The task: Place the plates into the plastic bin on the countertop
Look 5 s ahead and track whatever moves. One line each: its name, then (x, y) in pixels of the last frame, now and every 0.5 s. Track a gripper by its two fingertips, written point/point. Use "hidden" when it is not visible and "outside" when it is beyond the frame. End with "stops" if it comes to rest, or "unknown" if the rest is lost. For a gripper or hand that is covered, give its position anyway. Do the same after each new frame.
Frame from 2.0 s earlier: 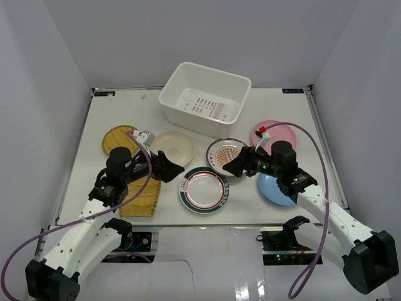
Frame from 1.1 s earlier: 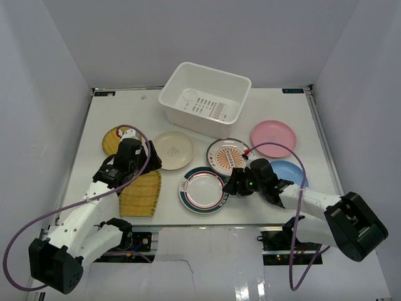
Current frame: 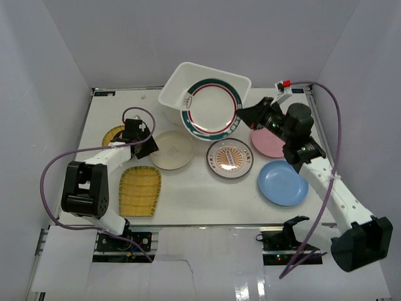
white plate with green and red rim: (211, 109) (210, 90) (200, 108) (195, 106) (195, 106) (195, 106) (193, 105) stops
cream plate: (172, 150) (175, 150) (173, 147) (179, 113) (192, 77) (207, 102) (211, 107) (209, 107) (209, 107) hidden hidden
plate with orange sunburst pattern: (229, 157) (229, 157) (231, 157) (231, 157) (231, 157) (231, 157) (227, 156) (221, 152) (208, 91) (210, 108) (211, 106)
left gripper: (158, 149)/(149, 133) (157, 154)/(156, 150) (154, 150)/(154, 147) (157, 121)/(156, 118) (172, 85)/(171, 82) (191, 85)/(183, 68) (179, 89)/(165, 67) (130, 140)/(111, 122) (114, 146)/(103, 139) (114, 150)/(116, 145) (113, 149)/(115, 146)
right gripper: (237, 114)/(237, 111) (227, 92)/(229, 89) (211, 100)/(218, 80) (229, 109)/(241, 90) (245, 158)/(259, 142) (244, 161)/(255, 143) (244, 158)/(247, 154) (242, 150)/(243, 147) (228, 90)/(230, 87) (220, 93)/(236, 75) (188, 155)/(207, 136)

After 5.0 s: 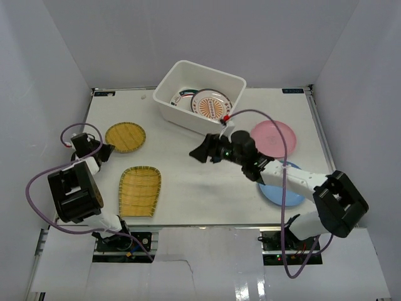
round woven bamboo plate: (125, 137) (143, 116) (175, 96) (196, 87) (188, 103) (186, 103) stops
oblong woven bamboo plate: (140, 191) (140, 191) (151, 194) (192, 175) (225, 97) (213, 89) (209, 102) stops
blue plate: (283, 183) (283, 183) (283, 183) (283, 183) (283, 183) (283, 183) (283, 183) (291, 184) (267, 185) (221, 134) (208, 76)
pink plate: (274, 139) (274, 139) (274, 139) (274, 139) (274, 139) (274, 139) (274, 139) (274, 139) (273, 139) (272, 130) (269, 101)
left gripper: (113, 150)/(115, 146) (127, 129)/(128, 126) (158, 105)/(159, 102) (182, 87)/(180, 81) (186, 65)/(162, 49) (203, 164)/(187, 140) (254, 194)/(248, 167) (268, 189)/(269, 177) (243, 181)/(244, 176) (196, 138)/(197, 133) (183, 90)/(181, 85)
right gripper: (189, 154)/(208, 135) (155, 192)/(166, 168) (165, 192)/(167, 188) (207, 175)/(208, 172) (238, 103)/(239, 100) (223, 93)/(226, 89) (267, 91)/(287, 75) (292, 129)/(311, 111) (289, 144)/(302, 129) (288, 142)/(291, 139) (291, 114)/(293, 110)

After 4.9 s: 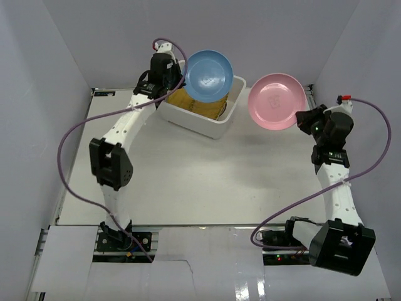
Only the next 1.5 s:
pink plate: (277, 102) (244, 100) (212, 98) (192, 97)
left gripper: (185, 85)/(185, 81) (177, 104)/(167, 97) (168, 123)/(149, 113) (164, 143)/(134, 134)
right gripper: (296, 117)/(296, 113) (272, 106)/(280, 99) (248, 96)/(263, 84) (246, 120)/(266, 114)

